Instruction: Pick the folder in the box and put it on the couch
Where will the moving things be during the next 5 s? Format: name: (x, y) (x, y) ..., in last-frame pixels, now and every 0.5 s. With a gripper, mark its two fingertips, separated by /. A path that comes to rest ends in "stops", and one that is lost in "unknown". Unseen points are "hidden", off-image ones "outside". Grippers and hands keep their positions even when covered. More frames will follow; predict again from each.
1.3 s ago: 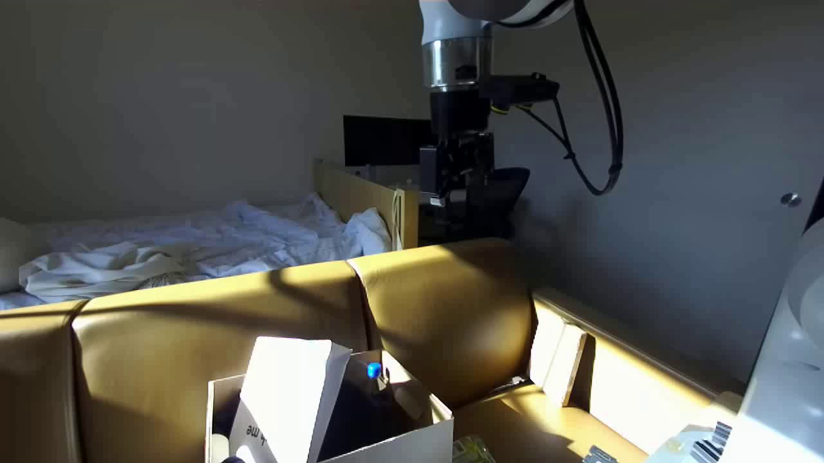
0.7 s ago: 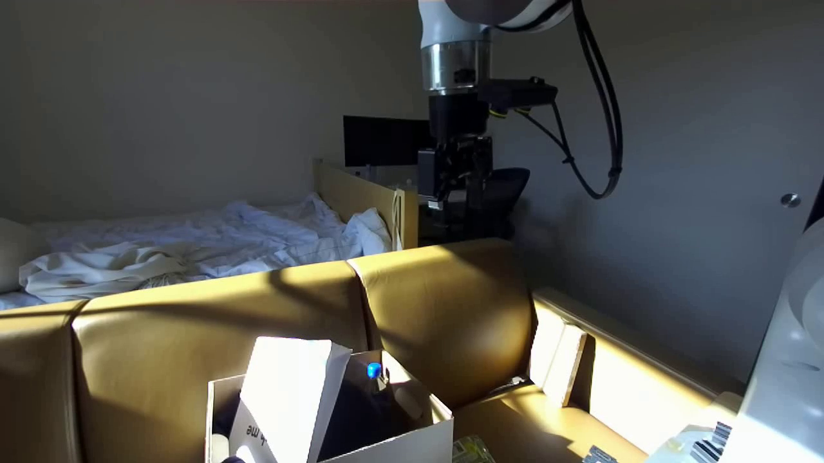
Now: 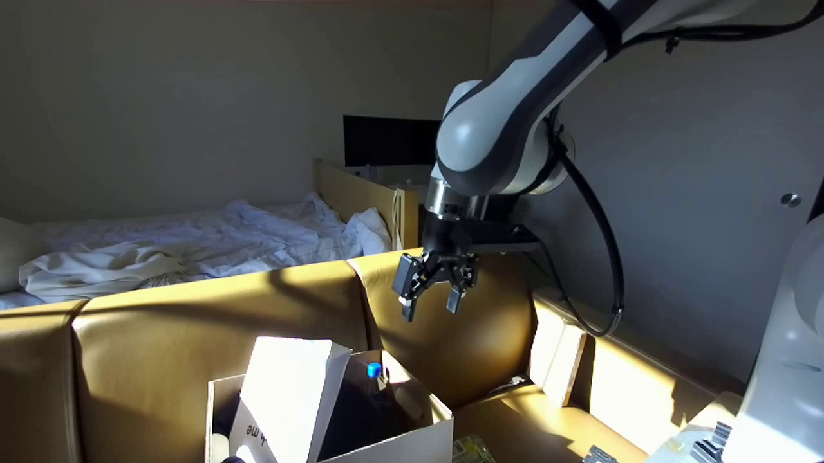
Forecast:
white folder: (285, 410) (285, 410) (284, 410) (278, 411) (276, 410) (273, 410) (274, 397) (286, 369) (347, 307) (422, 294) (497, 282)
gripper: (450, 311)/(408, 319) (398, 350)/(358, 354) (358, 366)/(324, 361) (329, 388)/(297, 380) (318, 384)/(300, 381) (307, 383)/(301, 382) (310, 375)/(305, 375) (309, 336)/(305, 336) (368, 264)/(364, 265) (454, 218)/(450, 218) (508, 234)/(504, 234)

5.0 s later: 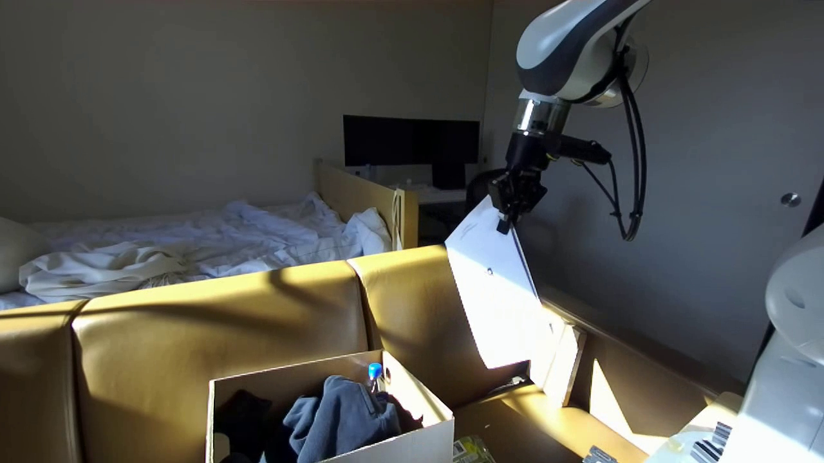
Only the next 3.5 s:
white folder: (497, 282) (584, 338) (573, 365) (547, 376) (552, 377) stops
gripper: (508, 234)/(504, 234) (575, 288)/(571, 289) (572, 326)/(568, 327) (536, 314)/(528, 317) (511, 252)/(497, 255) (482, 212)/(467, 210) (454, 231)/(433, 218) (479, 246)/(447, 256)

